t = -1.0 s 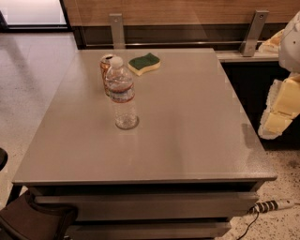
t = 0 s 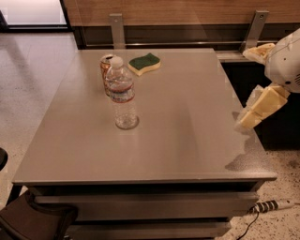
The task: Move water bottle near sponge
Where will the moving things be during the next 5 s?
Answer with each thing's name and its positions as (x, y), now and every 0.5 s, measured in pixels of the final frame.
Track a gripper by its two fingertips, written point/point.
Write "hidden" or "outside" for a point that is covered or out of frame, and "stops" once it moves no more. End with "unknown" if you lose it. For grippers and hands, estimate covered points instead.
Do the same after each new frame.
robot gripper: (237, 128)/(244, 53) (207, 124)/(216, 59) (186, 121)/(195, 60) (170, 118)/(183, 61) (155, 115)/(172, 62) (140, 115)/(161, 63) (127, 118)/(149, 65) (116, 117)/(137, 69) (113, 105)/(127, 76) (113, 99)/(123, 81) (112, 100)/(121, 82)

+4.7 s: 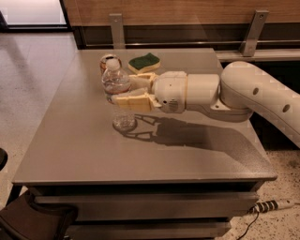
clear plastic water bottle: (119, 97) (118, 97) (129, 85) (147, 67) (165, 49) (187, 32) (188, 33) (183, 37) (175, 41) (170, 44) (169, 44)
robot gripper: (112, 99)/(122, 82) (111, 100)/(121, 82) (122, 87)/(132, 71) (140, 67)/(149, 53) (157, 48)/(166, 36) (179, 32)/(187, 22) (181, 34)/(188, 24) (177, 38)/(184, 28) (170, 42)/(176, 32) (164, 44)/(171, 35) (164, 44)/(170, 35)

